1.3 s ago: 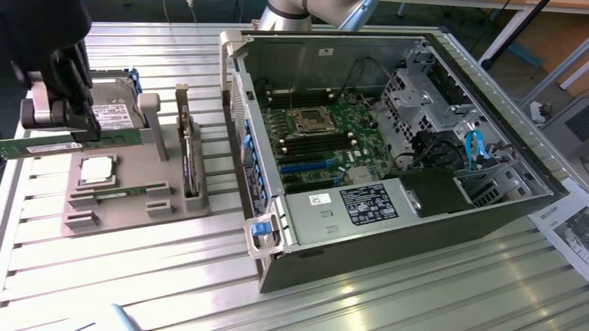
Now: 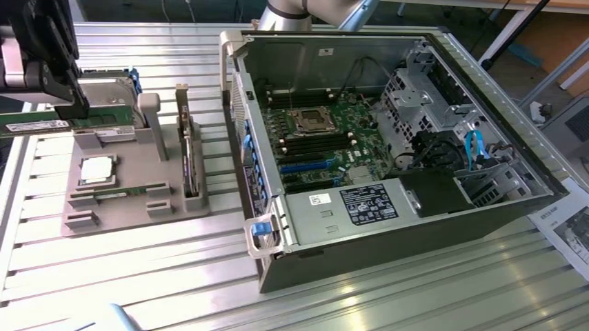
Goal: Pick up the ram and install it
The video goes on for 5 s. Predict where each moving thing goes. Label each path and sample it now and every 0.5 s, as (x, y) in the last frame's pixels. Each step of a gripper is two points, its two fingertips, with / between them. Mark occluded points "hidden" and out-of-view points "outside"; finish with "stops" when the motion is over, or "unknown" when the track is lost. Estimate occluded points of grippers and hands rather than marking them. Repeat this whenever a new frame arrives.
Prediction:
green RAM stick: (53, 121) (65, 120) (77, 120) (89, 119) (107, 118) (123, 117) (135, 116) (151, 115) (167, 115) (184, 114) (199, 113)
gripper: (53, 106)/(52, 107) (56, 107)/(55, 107) (70, 108)/(70, 109) (80, 108)/(80, 109) (91, 109)/(91, 110) (105, 110)/(104, 111) (116, 111)/(115, 112) (129, 112)/(129, 113) (144, 113)/(144, 114) (156, 114)/(155, 115) (166, 115)/(166, 115)

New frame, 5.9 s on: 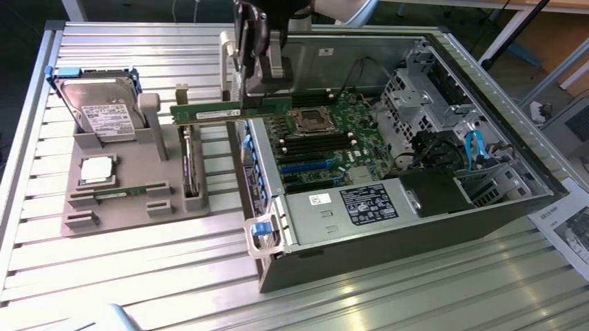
green RAM stick: (233, 110) (249, 110) (263, 109) (276, 108) (291, 107) (307, 106) (321, 106) (330, 105) (340, 104) (350, 104) (357, 103)
gripper: (199, 117)/(199, 118) (214, 118)/(214, 119) (229, 119)/(229, 120) (242, 120)/(242, 121) (254, 121)/(254, 122) (273, 122)/(273, 123) (290, 123)/(290, 124) (301, 124)/(301, 125) (312, 125)/(312, 126) (322, 126)/(322, 126) (332, 126)/(332, 127)

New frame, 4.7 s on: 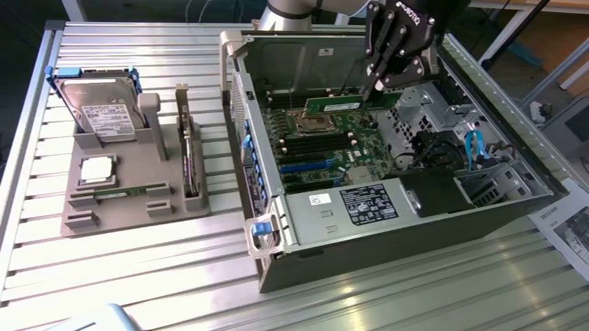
green RAM stick: (353, 103) (360, 103) (363, 103) (363, 103) (363, 103) (363, 104) (364, 104) (366, 104) stops
gripper: (326, 126)/(326, 127) (337, 126)/(337, 127) (339, 127)/(339, 127) (339, 127)/(339, 128) (339, 127)/(340, 128) (339, 127)/(339, 128) (339, 127)/(339, 128) (343, 128)/(343, 129) (347, 129)/(347, 130) stops

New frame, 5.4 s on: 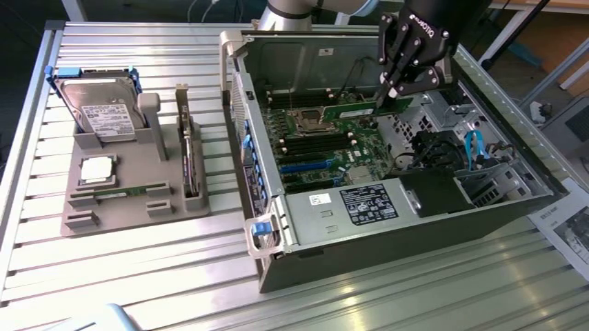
green RAM stick: (366, 110) (364, 114) (363, 117) (363, 118) (359, 115) (354, 109) (351, 105) (347, 101) (344, 97) (340, 93) (337, 90)
gripper: (346, 133)/(347, 134) (345, 140)/(345, 141) (344, 143)/(344, 144) (344, 144)/(344, 145) (342, 143)/(342, 144) (340, 139)/(341, 140) (339, 136)/(339, 137) (338, 132)/(338, 133) (336, 128)/(336, 129) (335, 125)/(335, 126) (334, 122)/(334, 123)

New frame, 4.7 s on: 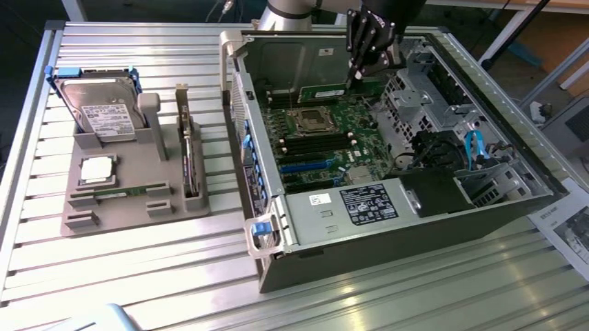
green RAM stick: (339, 91) (336, 89) (335, 87) (335, 87) (335, 87) (335, 87) (333, 91) (332, 96) (330, 101) (329, 106) (327, 111)
gripper: (334, 124)/(335, 125) (333, 121)/(333, 121) (333, 120)/(333, 120) (333, 120)/(333, 120) (333, 120)/(333, 120) (333, 120)/(333, 120) (333, 121)/(333, 121) (331, 128)/(331, 129) (330, 136)/(330, 136) (329, 141)/(329, 142) (328, 147)/(328, 147)

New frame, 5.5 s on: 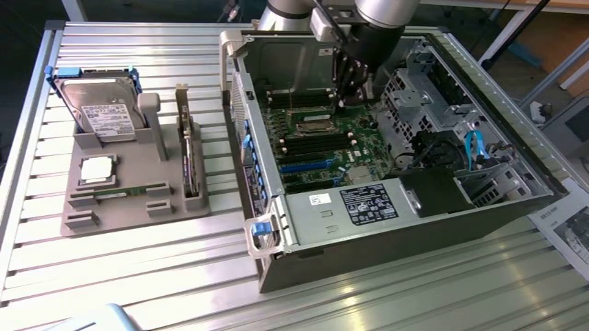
green RAM stick: (326, 116) (324, 118) (326, 119) (326, 120) (325, 123) (323, 128) (322, 132) stops
gripper: (327, 151)/(327, 152) (326, 156)/(326, 157) (327, 157)/(327, 157) (329, 157)/(329, 158) (329, 160)/(329, 161) (327, 167)/(327, 167) (326, 173)/(326, 173) (326, 174)/(326, 175) stops

